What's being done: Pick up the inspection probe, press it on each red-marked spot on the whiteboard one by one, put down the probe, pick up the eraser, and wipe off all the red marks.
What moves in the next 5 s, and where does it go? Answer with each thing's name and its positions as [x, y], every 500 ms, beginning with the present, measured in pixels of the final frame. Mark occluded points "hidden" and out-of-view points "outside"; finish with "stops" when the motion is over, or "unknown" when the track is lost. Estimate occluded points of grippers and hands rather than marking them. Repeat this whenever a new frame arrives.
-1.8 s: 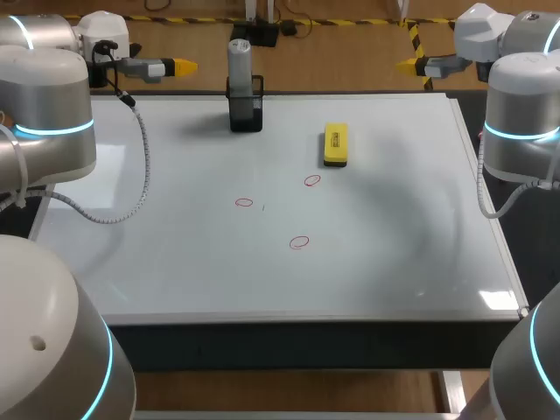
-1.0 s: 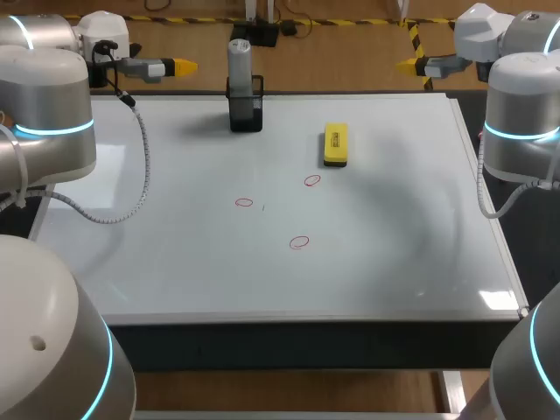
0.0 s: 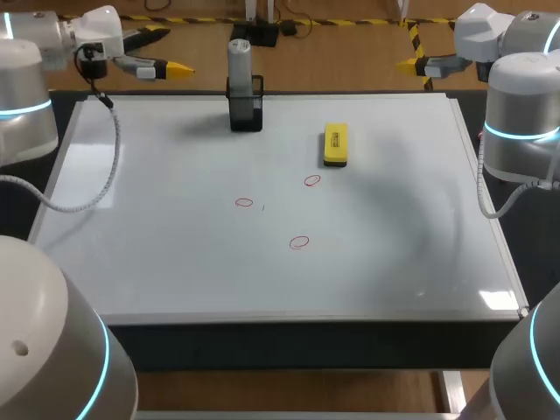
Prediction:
gray cylindrical inspection probe: [241, 82] [241, 82] [241, 82] [241, 82] [241, 82] [241, 82] [241, 80] [242, 76] [242, 63] [229, 55] [199, 55]
robot's left gripper: [179, 48] [200, 44] [218, 48] [238, 55] [248, 60] [249, 59] [253, 58] [253, 56] [253, 44] [251, 21] [232, 6]

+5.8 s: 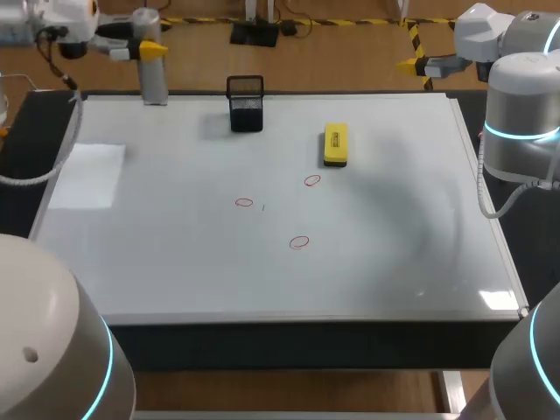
gray cylindrical inspection probe: [150, 57] [134, 64] [118, 72] stops
robot's left gripper: [161, 36] [135, 56] [127, 51] stops
robot's right gripper: [424, 47] [424, 47] [424, 47] [423, 54] [415, 55] [400, 61] [382, 68] [381, 67] [364, 83] [350, 112] [342, 131]

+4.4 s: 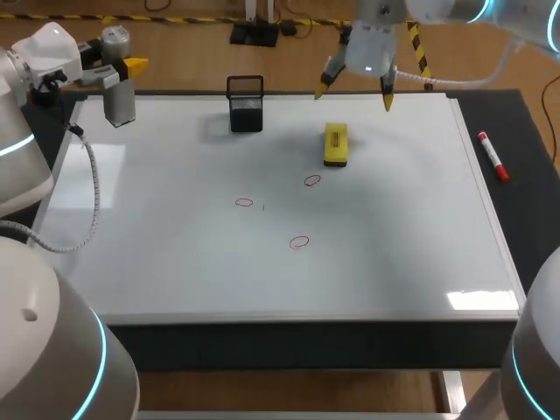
yellow whiteboard eraser: [335, 144] [335, 144] [335, 144] [335, 144] [336, 143] [339, 138] [368, 126] [409, 131] [420, 136] [426, 138] [427, 138]
robot's right gripper: [352, 106] [344, 128] [336, 135] [335, 143] [338, 144] [339, 138] [369, 126] [410, 131] [427, 139] stops

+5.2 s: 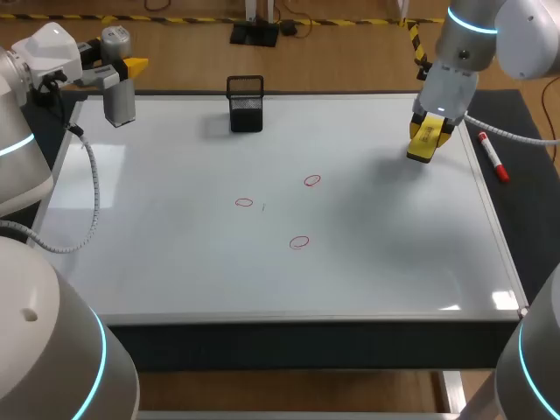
gray cylindrical inspection probe: [118, 76] [131, 83] [176, 109] [208, 128] [231, 143] [239, 155] [240, 162] [240, 166] [239, 167] [236, 162] [216, 142]
robot's left gripper: [128, 51] [141, 58] [187, 87] [224, 103] [245, 122] [252, 134] [252, 142] [252, 146] [251, 147] [251, 148] [230, 119]

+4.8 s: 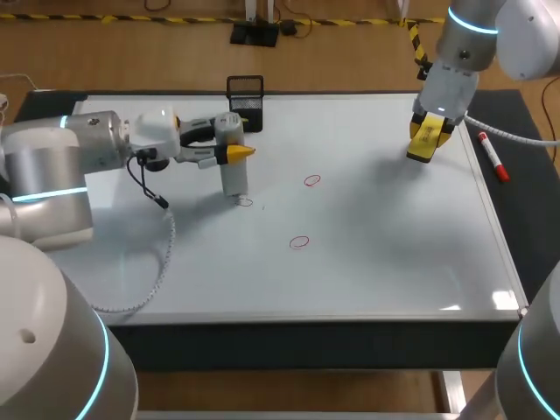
gray cylindrical inspection probe: [232, 154] [192, 125] [145, 122] [121, 121] stops
yellow whiteboard eraser: [427, 138] [427, 138] [427, 138] [427, 138] [427, 138] [398, 143] [345, 158] [293, 178] [244, 196] [224, 200] [225, 206]
robot's left gripper: [243, 134] [202, 104] [154, 98] [127, 97] stops
robot's right gripper: [428, 139] [428, 139] [428, 139] [428, 139] [428, 139] [402, 142] [345, 158] [293, 176] [245, 193] [223, 198] [225, 203]

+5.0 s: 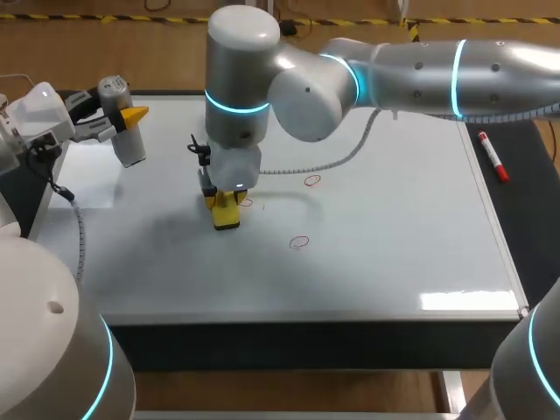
gray cylindrical inspection probe: [122, 122] [122, 122] [122, 122] [122, 122] [122, 122] [122, 122] [122, 122] [122, 122] [122, 122] [127, 121] [149, 120]
yellow whiteboard eraser: [225, 206] [233, 202] [248, 197] [257, 192] [278, 177] [321, 146] [364, 127] [409, 123] stops
robot's left gripper: [129, 97] [129, 97] [129, 97] [129, 97] [129, 97] [129, 97] [129, 97] [129, 97] [129, 97] [129, 97] [168, 96]
robot's right gripper: [225, 203] [233, 200] [248, 195] [261, 192] [266, 169] [310, 136] [371, 123] [410, 124] stops

